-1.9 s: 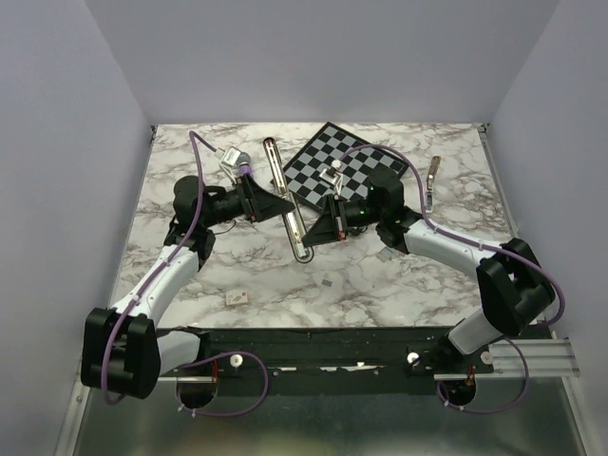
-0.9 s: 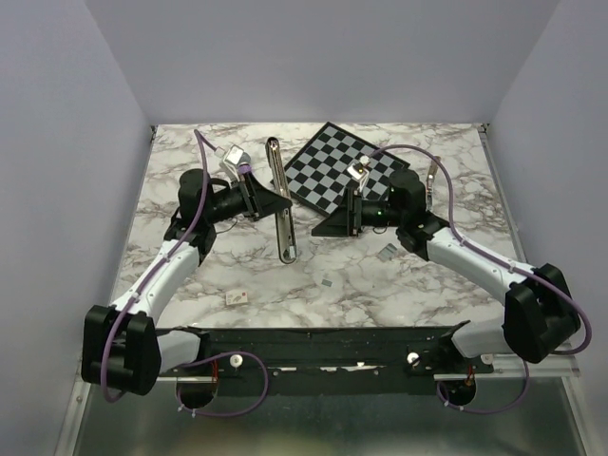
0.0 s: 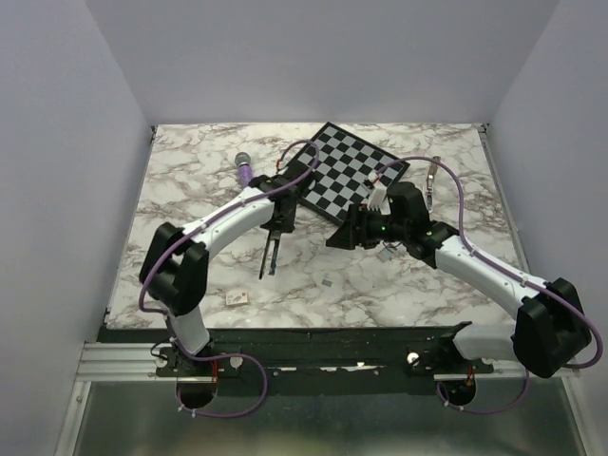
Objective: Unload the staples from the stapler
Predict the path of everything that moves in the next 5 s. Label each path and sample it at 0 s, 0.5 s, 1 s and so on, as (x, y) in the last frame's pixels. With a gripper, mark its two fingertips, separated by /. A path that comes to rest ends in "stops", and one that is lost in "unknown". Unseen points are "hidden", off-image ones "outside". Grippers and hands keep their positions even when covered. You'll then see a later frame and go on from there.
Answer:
long black and metal stapler: (275, 231) (272, 230) (270, 222) (268, 215) (238, 202) (233, 199) (234, 211) (236, 223) (236, 229) stops
robot's left gripper: (270, 228)/(281, 230) (265, 226)/(274, 230) (256, 230)/(265, 234) (266, 218)/(275, 216) (242, 195)/(244, 189) (237, 191)/(239, 185) (223, 201)/(231, 189) (196, 220)/(213, 200) (185, 230)/(205, 210) (188, 231)/(208, 211) (194, 228)/(213, 211)
robot's right gripper: (328, 242)/(341, 241) (334, 245)/(347, 242) (330, 236)/(345, 240) (327, 235)/(339, 236) (270, 217)/(282, 211) (247, 223)/(257, 218) (252, 225)/(252, 225) (260, 239)/(260, 239) (256, 245)/(260, 241) (268, 232)/(282, 224) (366, 231)/(394, 235)

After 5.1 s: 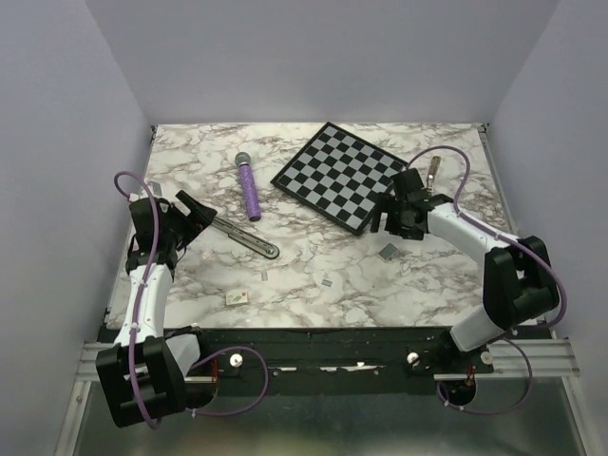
small gray staple tray: (388, 252) (388, 252) (386, 252) (372, 254) (371, 255) hidden hidden hidden hidden hidden hidden
robot's left gripper: (195, 228)/(214, 211) (201, 226)/(221, 210) (202, 225)/(222, 210) (203, 225)/(224, 210) (205, 228)/(228, 215) (198, 231)/(222, 217) stops
robot's right gripper: (373, 231)/(401, 236) (375, 237)/(402, 241) (370, 245)/(393, 248) (358, 253)/(381, 255) (346, 252)/(364, 246) (323, 276)/(335, 265) (321, 282)/(328, 271) (320, 287)/(325, 277) (324, 286)/(327, 280) (325, 285)/(326, 282) (324, 280)/(326, 277)

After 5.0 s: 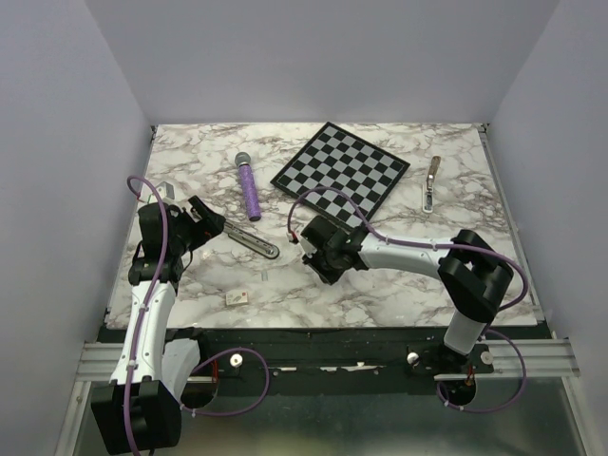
robot's right gripper: (325, 278)/(326, 276) (357, 241)/(359, 240) (366, 248)/(368, 247) (369, 250)/(372, 249) stops

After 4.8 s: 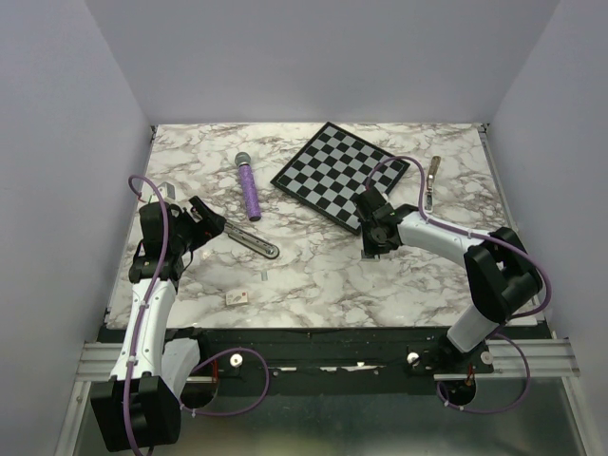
robot's left gripper: (199, 233)/(223, 219) (199, 233)/(223, 219) (199, 233)/(223, 219) (190, 246)/(213, 226) (175, 259)/(195, 234) stops
robot's right gripper: (370, 252)/(374, 252) (370, 254)/(374, 253) (371, 251)/(375, 251) (319, 257)/(325, 254) (272, 260)/(285, 254) (257, 270)/(271, 265) (259, 274)/(271, 270) (261, 276)/(270, 273) (264, 276)/(269, 274) (265, 275)/(269, 274) (283, 272)/(286, 271)

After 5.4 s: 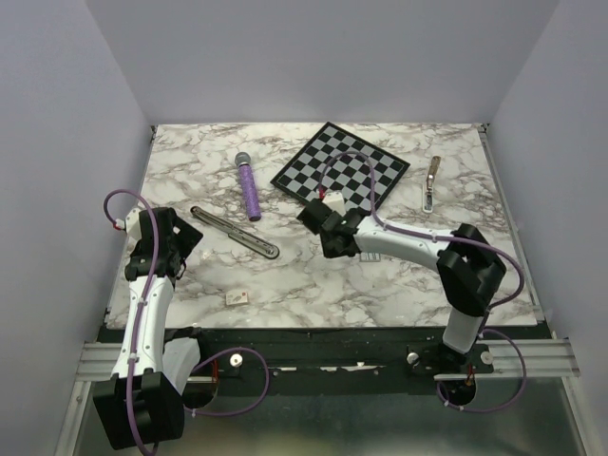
robot's right gripper: (334, 250)/(338, 250) (361, 249)/(364, 249) (363, 250)/(367, 249) (363, 250)/(367, 250) (363, 252)/(367, 251) (363, 252)/(367, 251) (363, 252)/(368, 252) (364, 248)/(367, 248) stops

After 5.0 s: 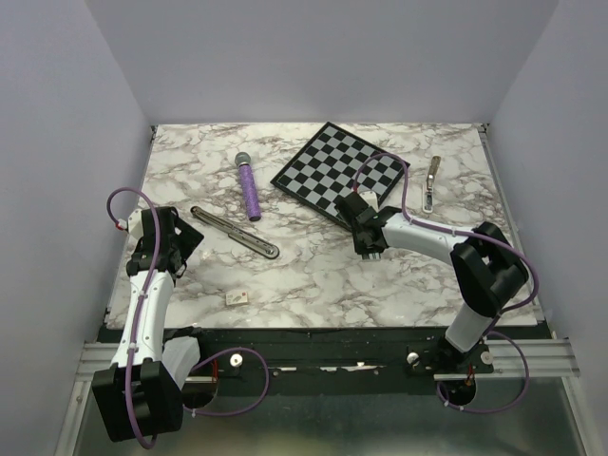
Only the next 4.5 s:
small white staple box: (237, 297) (237, 297) (237, 297) (237, 297) (237, 297) (237, 297) (237, 297) (241, 297) (265, 282) (284, 269)
robot's left gripper: (174, 263)/(194, 238) (166, 269)/(186, 243) (169, 289)/(184, 259) (153, 292)/(168, 263) (150, 287)/(167, 258) (150, 289)/(167, 260) (151, 289)/(168, 261) (152, 289)/(168, 261) (152, 287)/(168, 259) (159, 282)/(178, 255)
robot's right gripper: (367, 248)/(370, 248) (364, 241)/(373, 241) (283, 270)/(298, 252) (241, 308)/(244, 280) (240, 306)/(240, 279) (239, 310)/(238, 286) (240, 307)/(238, 292) (244, 305)/(243, 295) (274, 289)/(273, 279) (293, 279)/(295, 262)

